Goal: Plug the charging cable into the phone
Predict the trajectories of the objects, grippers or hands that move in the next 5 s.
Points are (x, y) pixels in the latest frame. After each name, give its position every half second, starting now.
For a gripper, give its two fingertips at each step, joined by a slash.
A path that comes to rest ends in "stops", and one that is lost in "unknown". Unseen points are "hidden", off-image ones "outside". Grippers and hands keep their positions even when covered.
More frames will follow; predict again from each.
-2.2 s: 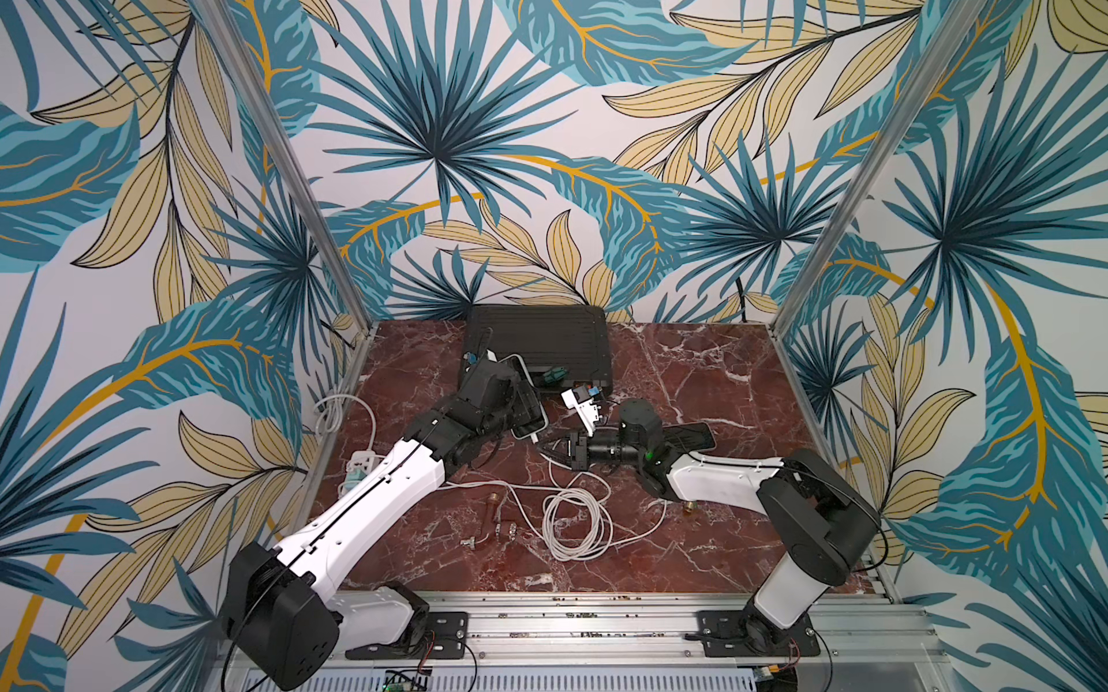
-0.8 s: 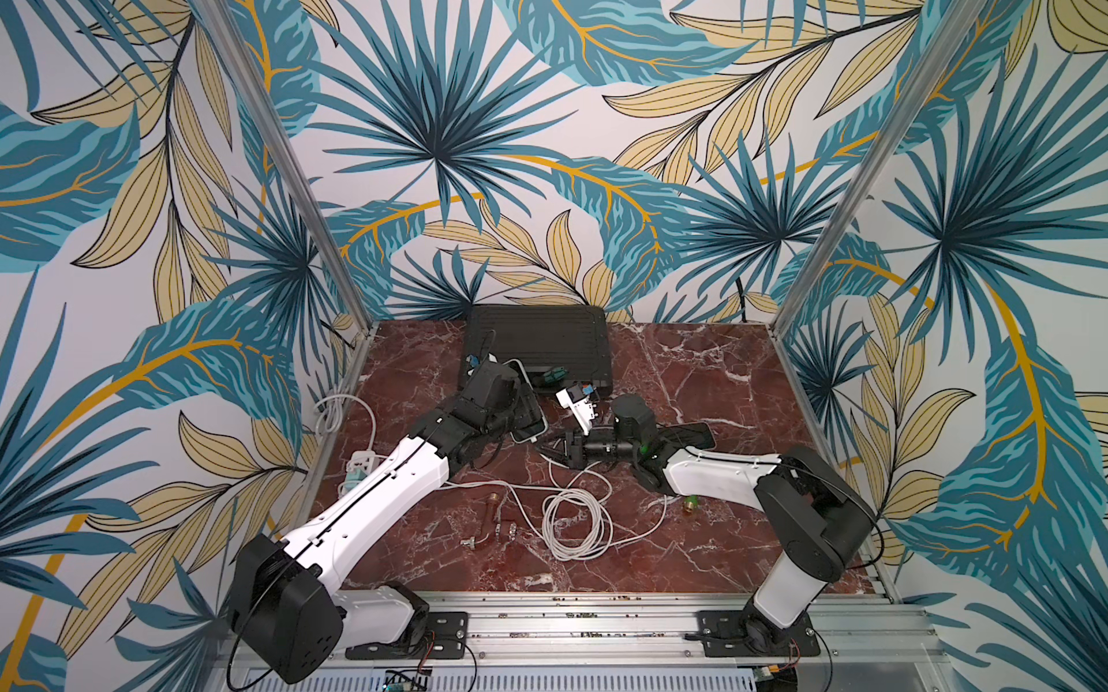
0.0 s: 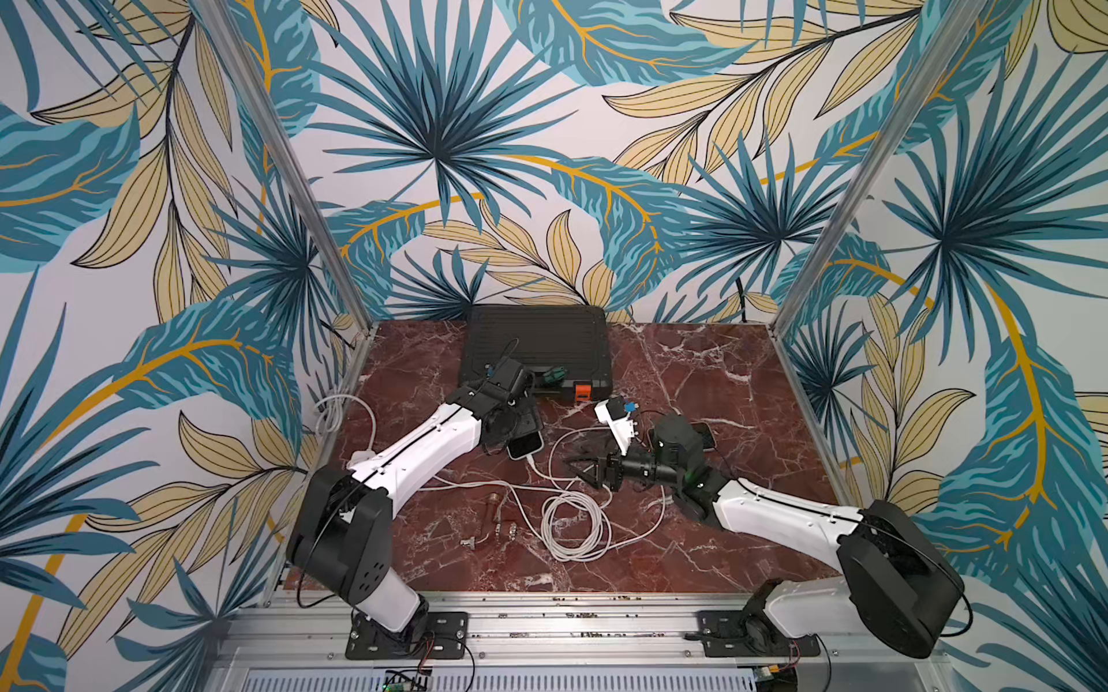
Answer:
left gripper: (535, 426)/(504, 434) (547, 431)/(509, 434) (550, 437)/(503, 440) (555, 435)/(501, 440) (574, 446)/(529, 450) (596, 461)/(565, 462) (619, 476)/(600, 475) (621, 481)/(606, 479) (628, 474)/(615, 476) stops
right gripper: (566, 460)/(578, 479) (576, 471)/(594, 493) (581, 472)/(600, 495) (583, 472)/(602, 496) (607, 465)/(622, 487) (637, 456)/(647, 475) (667, 446)/(672, 463) (675, 448)/(679, 464) stops

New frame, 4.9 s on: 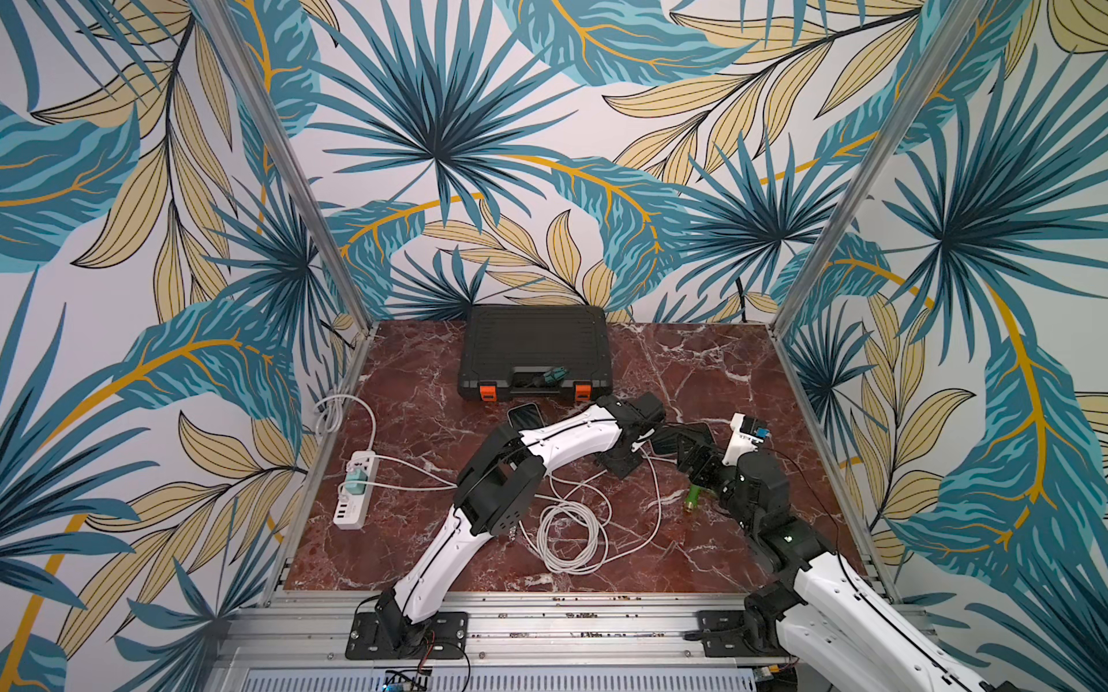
left gripper: (630, 471)/(616, 472) (606, 469)/(590, 469) (604, 462)/(590, 462) (617, 470)/(603, 470) (617, 470)/(603, 470) (606, 471)/(591, 471) (605, 470)/(590, 470) (626, 468)/(611, 469) (638, 464)/(622, 466) (642, 467)/(626, 468) (627, 462)/(612, 463)

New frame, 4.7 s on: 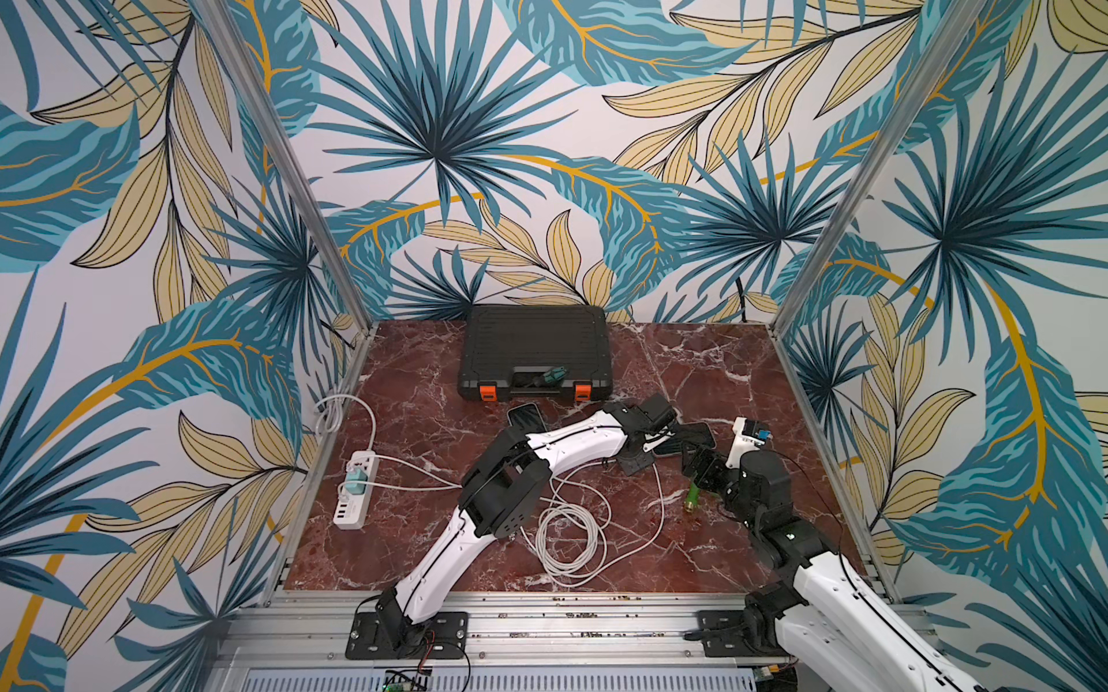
left gripper: (642, 469)/(627, 471) (618, 458)/(602, 458) (597, 459)/(583, 459) stops
right gripper: (684, 452)/(686, 467) (681, 453)/(683, 468) (655, 447)/(658, 458) (629, 444)/(633, 450) (620, 444)/(624, 449) (619, 441)/(622, 446) (621, 437)/(625, 443) (623, 438)/(626, 444) (620, 445)/(623, 450) (624, 439)/(627, 445) (626, 434)/(629, 440)

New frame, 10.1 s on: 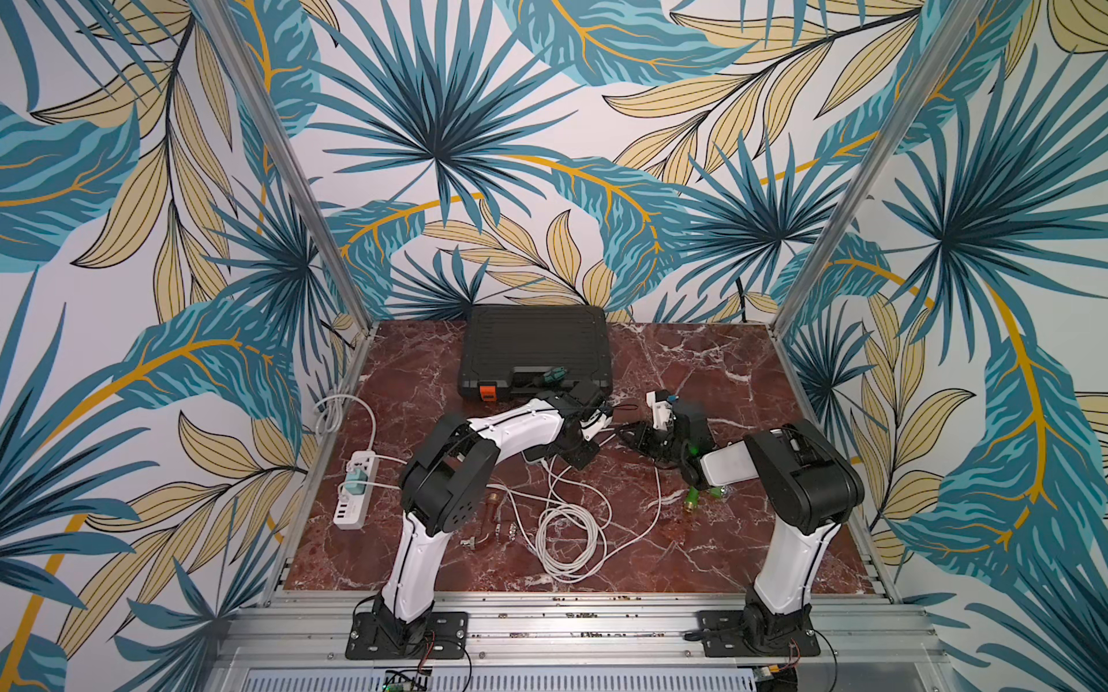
left gripper: (590, 464)/(576, 464) (596, 458)/(580, 467) (609, 431)/(585, 448) (619, 435)/(593, 450) stops

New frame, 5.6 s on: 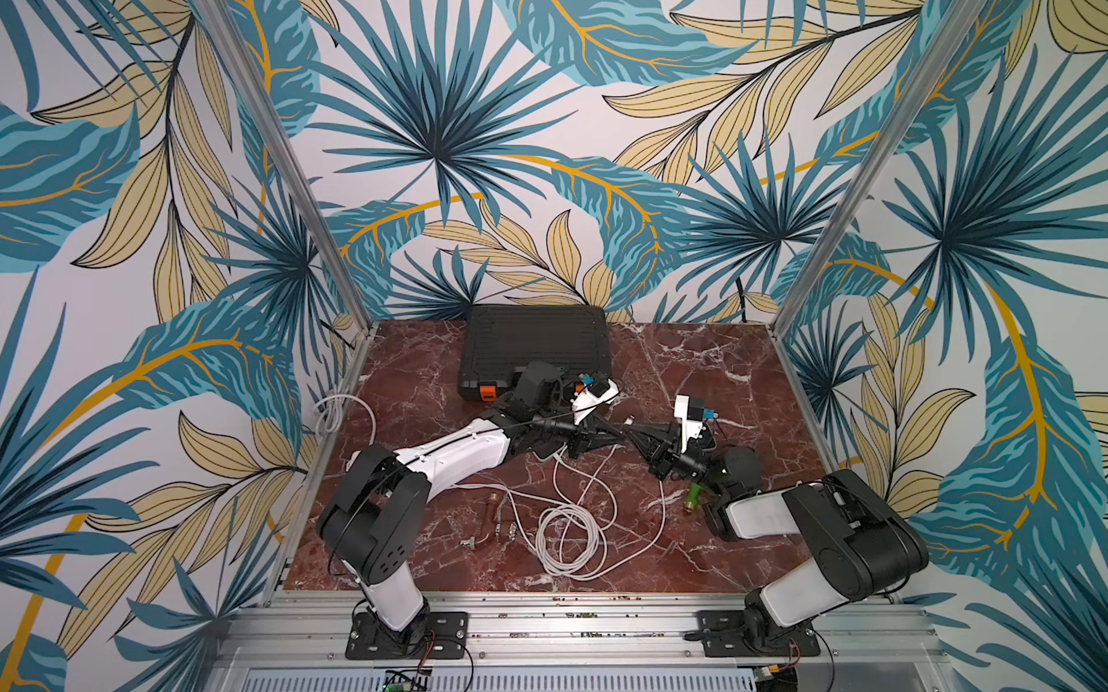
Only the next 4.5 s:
black phone: (682, 438) (682, 438) (682, 438) (682, 438) (682, 438) (682, 438) (682, 438) (682, 438) (665, 442) (641, 442)
left gripper: (623, 436)/(596, 448) (596, 388)/(571, 409) (616, 402)/(593, 417) (648, 439)/(628, 447) (664, 451)/(644, 458) (672, 449)/(653, 460) (673, 439)/(662, 459) (673, 429)/(672, 458) (657, 430)/(662, 460) (634, 428)/(642, 458)
right gripper: (620, 426)/(621, 431) (659, 411)/(657, 416) (688, 428)/(683, 432) (698, 444)/(692, 447) stops

